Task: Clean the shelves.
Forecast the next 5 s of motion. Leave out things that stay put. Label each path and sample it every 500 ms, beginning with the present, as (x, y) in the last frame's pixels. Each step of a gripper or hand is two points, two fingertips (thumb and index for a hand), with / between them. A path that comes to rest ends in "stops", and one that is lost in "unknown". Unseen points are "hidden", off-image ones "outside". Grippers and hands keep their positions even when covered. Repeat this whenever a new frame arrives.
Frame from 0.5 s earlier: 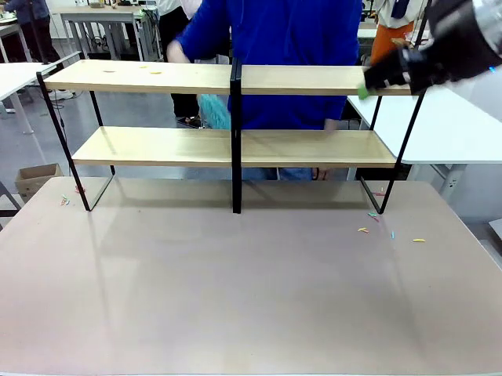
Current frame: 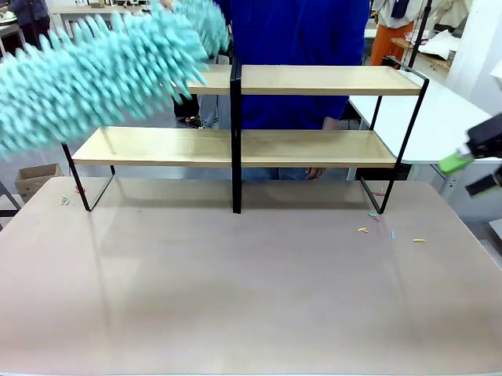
turquoise microfiber duster: (72, 91) (102, 143) (131, 195) (161, 247) (162, 263) (159, 270) stops
turquoise microfiber duster: (196, 25) (162, 33) (127, 41) (93, 49) (191, 62) (232, 155) hidden (234, 164) (240, 164) (255, 164) (254, 164)
small yellow scrap: hidden hidden hidden (64, 265) (56, 271) stops
hand on the left: (173, 6)/(166, 11) (136, 6)/(127, 15) (99, 6)/(88, 19) (63, 6)/(49, 23) (151, 53)/(143, 62) (210, 147)/(202, 152) (224, 171)/(219, 176) (228, 154)/(222, 161) (236, 149)/(231, 157) (251, 147)/(246, 157) (252, 148)/(247, 157)
hand on the right: (308, 174)/(309, 179) (311, 172)/(312, 177) (315, 170)/(314, 175) (318, 168)/(317, 173) (313, 171)/(314, 176) (312, 174)/(315, 179) (313, 175)/(317, 180) (311, 172)/(312, 178) (322, 166)/(320, 171) (331, 164)/(328, 171) (333, 164)/(330, 171)
robot's left gripper: outside (9, 222)/(13, 220) (19, 229)/(24, 226) (90, 252)/(93, 248) (93, 261)/(96, 257) (88, 263)/(97, 250) (48, 220)/(61, 208) (34, 146)/(57, 171) (36, 142)/(59, 168) (34, 146)/(57, 171) (34, 146)/(57, 171)
robot's right gripper: (465, 189)/(438, 167) (482, 206)/(462, 173) (482, 205)/(459, 173) (460, 236)/(440, 198) (466, 228)/(444, 191) (466, 228)/(444, 191) (464, 228)/(444, 190) (455, 206)/(459, 154) (453, 209)/(455, 157) stops

